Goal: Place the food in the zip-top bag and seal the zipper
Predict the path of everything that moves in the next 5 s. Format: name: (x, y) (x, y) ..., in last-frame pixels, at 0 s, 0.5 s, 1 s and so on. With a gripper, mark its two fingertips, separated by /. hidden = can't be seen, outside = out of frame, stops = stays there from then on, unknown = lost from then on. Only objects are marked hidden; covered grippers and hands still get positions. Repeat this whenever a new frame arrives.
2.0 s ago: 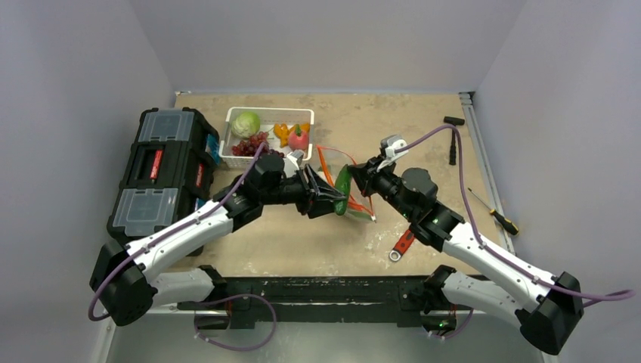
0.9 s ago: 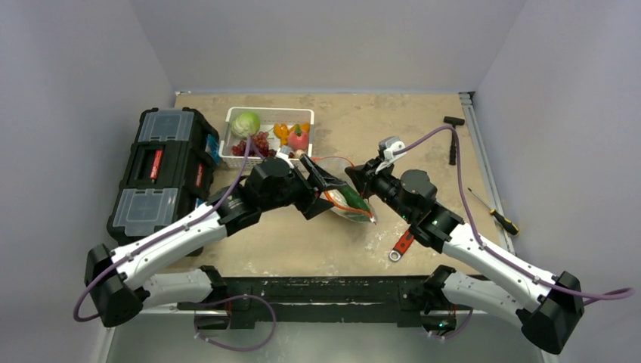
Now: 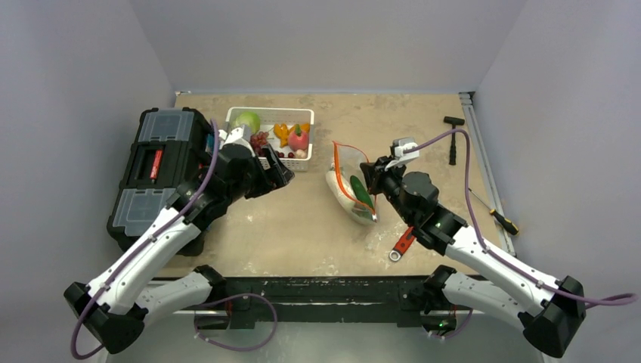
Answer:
clear zip-top bag with orange zipper: (352, 185) (352, 185) (349, 185) (348, 185) (347, 187) (346, 187) (346, 187) (346, 190) (346, 191) (337, 194) (325, 200)
green cucumber: (361, 193) (361, 193) (357, 192) (354, 192) (353, 192) (352, 192) (350, 192) (348, 191) (353, 195) (346, 199) (333, 207)
white radish: (343, 195) (343, 195) (340, 196) (339, 196) (339, 196) (339, 196) (339, 196) (342, 200) (341, 202) (325, 204) (305, 211)
dark purple grape bunch: (266, 151) (266, 151) (262, 151) (260, 151) (261, 151) (266, 146) (276, 153) (313, 174) (329, 165) stops
robot's left gripper: (269, 183)/(292, 174) (252, 146)/(280, 144) (241, 146)/(266, 147) (249, 152)/(267, 151) (260, 151)/(262, 151) (260, 131)/(261, 131) (263, 138)/(264, 138) (303, 164)/(305, 164) (321, 148)/(323, 149) (322, 167)/(323, 168) (317, 151)/(318, 151)
robot's right gripper: (361, 163)/(363, 163) (360, 165)/(361, 164) (356, 167)/(357, 167) (353, 168)/(355, 168) (353, 169)/(354, 169) (353, 169)/(354, 169) (351, 170)/(353, 170) (345, 174)/(347, 173) (343, 172)/(344, 172) (334, 175)/(335, 174) (327, 170)/(327, 170)

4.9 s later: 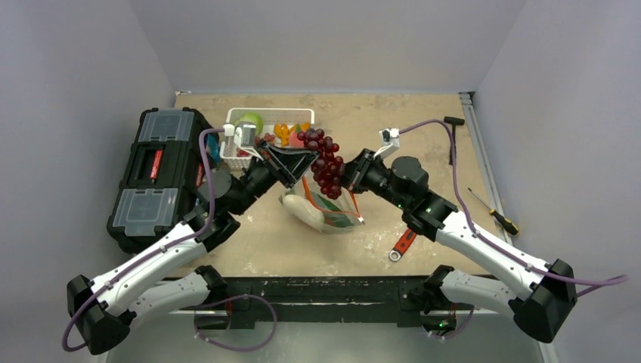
clear zip-top bag with orange zipper: (324, 202) (333, 192) (329, 193) (333, 190) (338, 188) (335, 188) (327, 189) (324, 191) (327, 192) (328, 192) (334, 195)
green cucumber: (332, 208) (344, 202) (337, 209) hidden hidden hidden hidden hidden hidden hidden hidden
white radish: (303, 212) (318, 204) (312, 209) (317, 205) hidden hidden hidden hidden hidden hidden hidden
dark purple grape bunch: (324, 162) (324, 175) (320, 180) (326, 185) (334, 189) (334, 190) (326, 190) (324, 191) (327, 191) (330, 191) (333, 196)
robot's left gripper: (317, 150)/(318, 151) (315, 167)/(316, 167) (311, 173)/(312, 173) (314, 185)/(315, 185) (327, 183)/(328, 183) (331, 190)/(333, 190) (305, 198)/(326, 192) (295, 202)/(309, 200) (314, 210)/(322, 207) (320, 212)/(328, 207) (326, 204)/(327, 203)

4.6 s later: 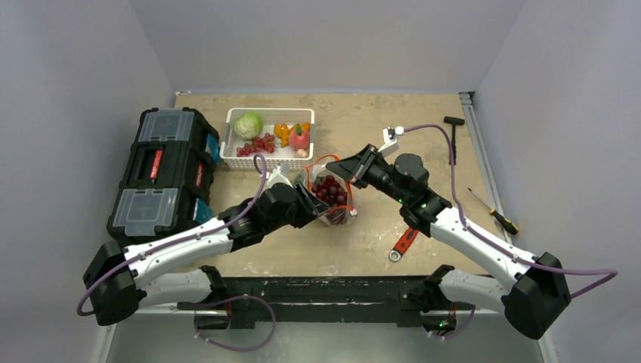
clear zip-top bag with orange zipper: (329, 192) (337, 196) (345, 201) (341, 203) (337, 199) (344, 194) (361, 193) (371, 191) (368, 196) stops
green cucumber: hidden hidden (362, 208) (348, 202) (337, 194) (349, 188) (364, 188) (375, 185) (372, 191) stops
white radish: hidden hidden (327, 195) (323, 198) (322, 194) (332, 189) (348, 189) (359, 186) stops
dark purple grape bunch: (330, 192) (334, 198) (338, 205) (331, 208) (329, 203) (338, 198) (353, 198) (362, 195) (357, 200) stops
robot's left gripper: (322, 211)/(328, 207) (335, 195)/(335, 195) (342, 213)/(343, 213) (327, 210)/(328, 210) (318, 212)/(319, 212) (326, 204)/(327, 204) (313, 199)/(333, 195) (284, 195)/(307, 189) (265, 180)/(290, 173) (260, 140)/(287, 141) (256, 140)/(277, 152)
robot's right gripper: (327, 164)/(328, 165) (338, 163)/(339, 163) (335, 166)/(336, 165) (336, 169)/(337, 168) (339, 178)/(340, 178) (346, 172)/(347, 171) (366, 163)/(368, 163) stops

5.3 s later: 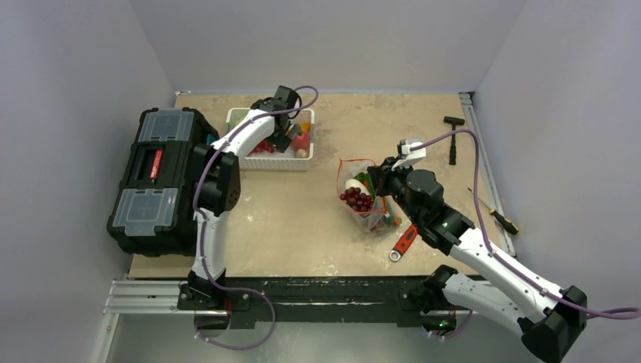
clear zip-top bag with orange zipper: (368, 196) (367, 196) (365, 196) (364, 197) (362, 199) (358, 204) (344, 207) (335, 202) (335, 197) (338, 200) (341, 201)
green cucumber: (373, 191) (372, 191) (372, 193) (372, 196) (373, 200) (379, 209) hidden hidden hidden (356, 213) (353, 208)
dark purple grape bunch: (357, 200) (356, 200) (354, 200) (353, 201) (352, 203) (349, 208) (334, 217) (325, 215) (330, 212) stops
light red grape bunch: (256, 145) (260, 145) (260, 144) (260, 141) (293, 156) (345, 193) (340, 203) (338, 203) stops
robot's left gripper: (256, 136)/(276, 149) (262, 139)/(273, 148) (263, 147)/(263, 147) (255, 124)/(256, 125) (284, 147)/(285, 147) (334, 180)/(334, 180) (336, 194)/(337, 194) (332, 188)/(333, 187) (323, 197)/(324, 197) (322, 193)/(327, 192) (294, 187)/(315, 191)
robot's right gripper: (369, 167)/(370, 166) (367, 167)/(369, 167) (366, 167)/(368, 166) (365, 167)/(366, 167) (358, 171)/(359, 170) (347, 178)/(348, 178) (342, 181)/(343, 181) (331, 177)/(332, 177) (330, 171)/(330, 171) stops

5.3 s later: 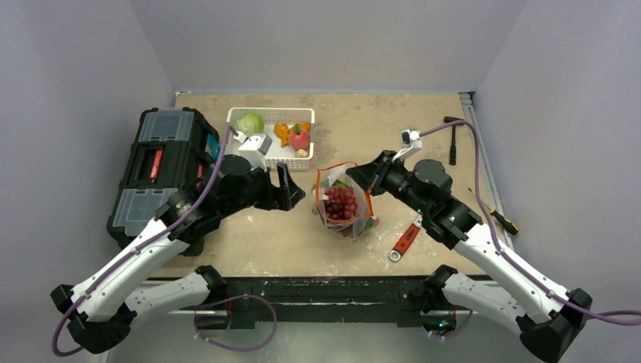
clear zip-top bag with orange zipper: (344, 200) (376, 192) (368, 201) (367, 201) (367, 201) (367, 201) (367, 201) (366, 201) (363, 202) (358, 203) (357, 204)
green cucumber: (351, 202) (390, 197) (390, 211) (390, 211) (390, 211) (390, 211) (390, 211) (389, 211) (386, 211) (379, 212) (378, 212)
white radish: hidden (377, 187) (375, 200) (375, 200) (375, 200) (375, 200) (375, 200) (375, 200) (375, 202) hidden hidden
dark purple grape bunch: (339, 208) (366, 198) (358, 204) (357, 204) (357, 204) (357, 204) (357, 204) (356, 204) (353, 206) (347, 212) (347, 214)
light red grape bunch: (342, 201) (370, 194) (361, 200) (360, 200) (360, 200) (360, 200) (360, 200) (359, 200) (355, 202) (351, 206) (351, 207)
pink-red peach with green leaf: (299, 139) (299, 139) (299, 139) (299, 139) (299, 139) (295, 136) (290, 133) (293, 156) (323, 203) (334, 204) (339, 208)
robot's left gripper: (278, 189)/(303, 193) (276, 181)/(300, 180) (274, 167)/(295, 160) (280, 128)/(303, 121) (287, 136)/(306, 125) (290, 141)/(305, 131) (278, 127)/(293, 118) (279, 157)/(292, 149) (319, 194)/(332, 195) (324, 197)/(338, 195) (327, 199)/(348, 197)
robot's right gripper: (347, 169)/(349, 169) (377, 161)/(378, 161) (356, 172)/(358, 172) (358, 172)/(359, 172) (358, 173)/(359, 173) (357, 173)/(358, 173) (357, 173)/(358, 173) (354, 175)/(355, 175) (349, 179)/(350, 178) (341, 183)/(342, 182) (339, 183)/(341, 183)

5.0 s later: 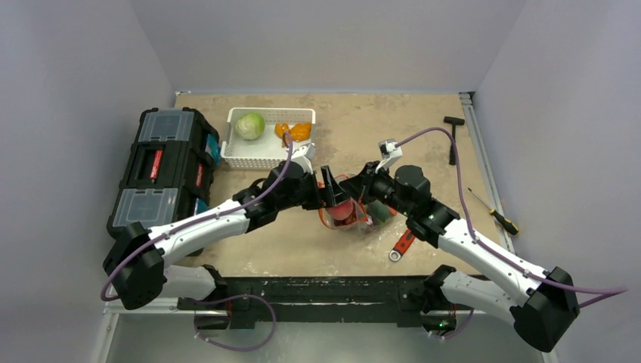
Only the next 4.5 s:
lumpy orange food piece: (293, 132) (293, 132) (293, 132) (293, 132) (293, 132) (293, 132) (293, 132) (292, 133) (286, 132) (286, 144)
robot's left gripper: (328, 198)/(348, 196) (319, 196)/(342, 196) (274, 174)/(302, 171) (272, 142)/(292, 136) (274, 134)/(292, 128) (274, 146)/(294, 142) (281, 143)/(295, 138) (284, 145)/(286, 144) (272, 128)/(273, 128) (274, 158)/(275, 158)

